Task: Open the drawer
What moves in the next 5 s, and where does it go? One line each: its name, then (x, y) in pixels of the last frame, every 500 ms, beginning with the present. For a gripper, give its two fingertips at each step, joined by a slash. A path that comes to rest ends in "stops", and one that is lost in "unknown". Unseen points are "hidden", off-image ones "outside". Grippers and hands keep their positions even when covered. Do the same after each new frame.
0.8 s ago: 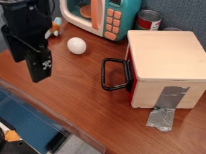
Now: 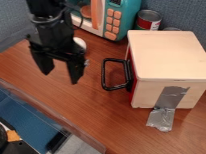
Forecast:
wooden drawer with red front and black handle: (155, 73) (155, 73) (155, 73) (155, 73) (155, 73) (150, 73) (137, 73) (124, 74) (117, 74) (112, 75) (107, 76)
black robot gripper: (46, 75)/(74, 84) (64, 76)/(91, 83) (82, 78)/(109, 81) (93, 82)/(116, 84) (93, 89)/(113, 91) (93, 90)/(99, 92) (78, 91)/(85, 92) (64, 91)/(71, 92) (56, 93)/(64, 94) (50, 96)/(59, 97) (43, 98)/(54, 100)

